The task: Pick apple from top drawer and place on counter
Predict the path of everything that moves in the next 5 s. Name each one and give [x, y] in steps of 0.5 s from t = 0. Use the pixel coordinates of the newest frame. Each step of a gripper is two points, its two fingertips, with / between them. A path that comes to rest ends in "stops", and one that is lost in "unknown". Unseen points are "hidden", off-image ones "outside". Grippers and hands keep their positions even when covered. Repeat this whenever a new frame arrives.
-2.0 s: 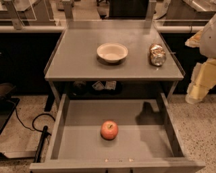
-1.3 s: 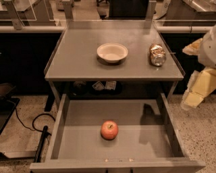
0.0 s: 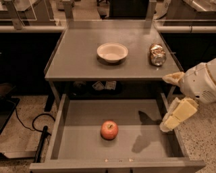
robot gripper: [163, 78]/[162, 129] [151, 89]/[150, 138] [144, 96]/[142, 142] [137, 97]/[132, 142] [129, 99]/[122, 142] [123, 101]/[114, 143] [119, 105]/[110, 148] [119, 110]/[108, 150] [119, 111]/[107, 150] [116, 111]/[105, 151] [113, 111]/[102, 151]

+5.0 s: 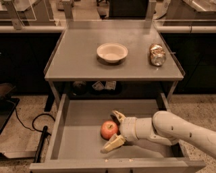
red apple: [109, 130] [109, 130] [109, 130] [109, 129] [106, 121] [103, 111] [101, 104] [98, 100] [92, 89] [89, 82] [83, 75]
robot gripper: [113, 111]/[102, 151] [108, 116]/[100, 143] [106, 119]/[101, 139] [106, 119]/[100, 137] [103, 110]/[97, 129] [100, 101]/[94, 119] [99, 94]/[92, 113] [95, 90]/[89, 108] [89, 78]/[83, 98] [85, 71]/[80, 91] [79, 64]/[74, 83]

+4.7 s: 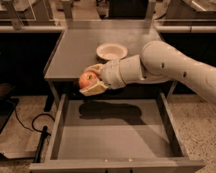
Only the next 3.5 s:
red apple: [89, 81] [80, 71] [76, 65] [74, 62] [73, 60] [72, 61] stops
robot gripper: [85, 71]/[80, 91] [76, 61]/[72, 79] [72, 55]/[67, 73] [70, 53]/[65, 69] [69, 51]/[64, 67] [68, 52]/[63, 67] stops

